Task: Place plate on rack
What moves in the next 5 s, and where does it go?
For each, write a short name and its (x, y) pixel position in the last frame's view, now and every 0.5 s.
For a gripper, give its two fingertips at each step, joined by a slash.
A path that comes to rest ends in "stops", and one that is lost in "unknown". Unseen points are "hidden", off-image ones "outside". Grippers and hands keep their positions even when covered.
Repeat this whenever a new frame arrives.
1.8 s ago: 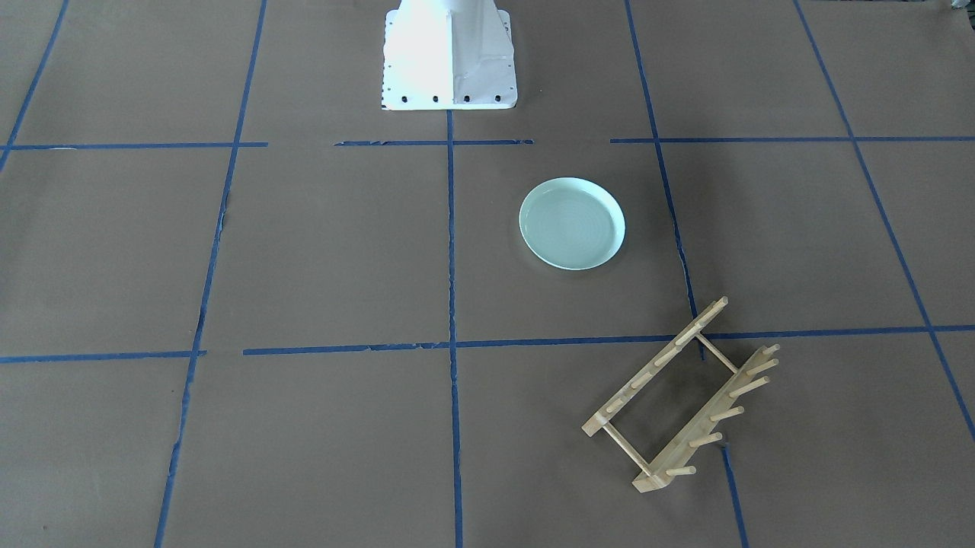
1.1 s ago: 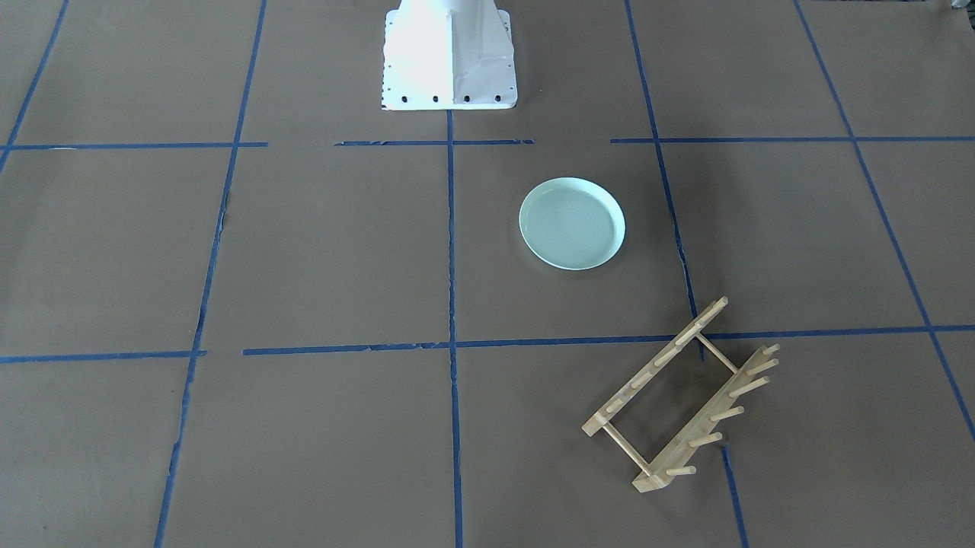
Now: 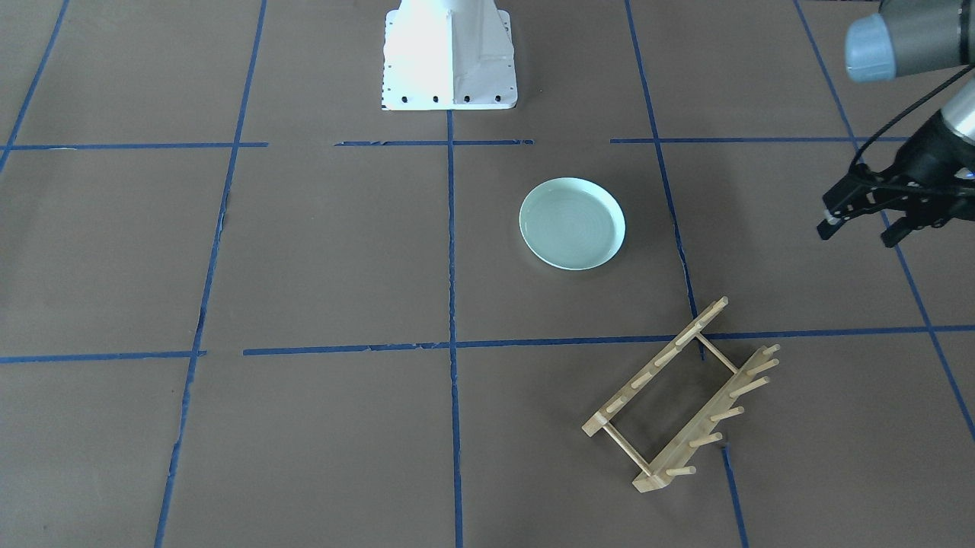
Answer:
pale green plate: (571, 224) (571, 224) (571, 224) (571, 224) (571, 224) (571, 224) (571, 224) (570, 227) (567, 231) (591, 251) (628, 280)
robot's left gripper: (884, 243)/(824, 235) (678, 243)/(623, 251) (588, 238)/(539, 256) (557, 238)/(512, 256) (551, 240)/(514, 255) (546, 238)/(514, 250) (541, 239)/(515, 248) (525, 242)/(524, 243) (519, 237)/(518, 237) (520, 231)/(518, 231) (590, 241)/(588, 241)

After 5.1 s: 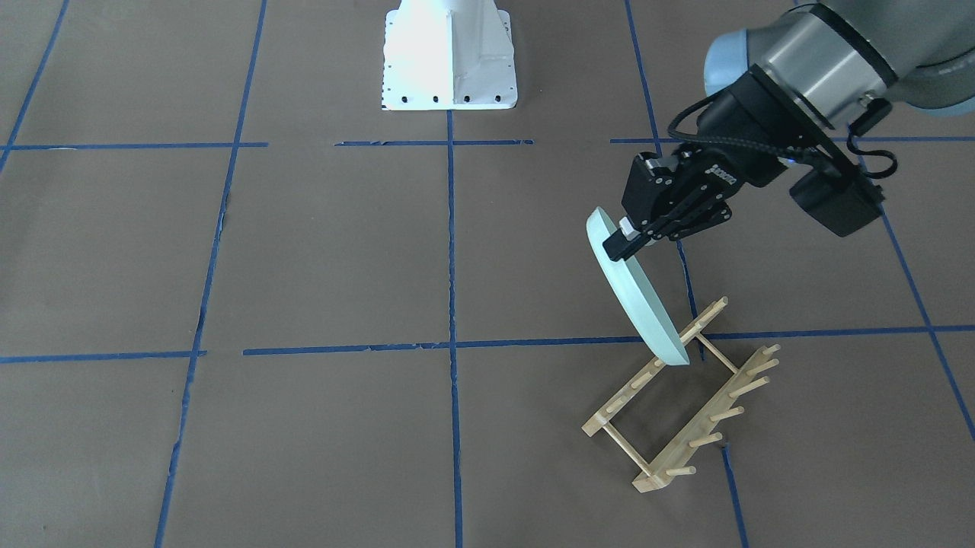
pale green plate: (637, 286) (675, 334) (714, 382) (735, 416) (718, 418) (701, 420) (687, 420) (676, 417) (671, 422) stops
robot's left gripper: (609, 255)/(608, 254) (674, 302)/(674, 301) (740, 364)/(740, 364) (746, 399)/(746, 399) (729, 408)/(729, 408) (708, 410)/(708, 410) (686, 404)/(686, 404) (684, 400)/(683, 400) (692, 389)/(678, 391) (749, 339)/(712, 344) (881, 302)/(826, 297)

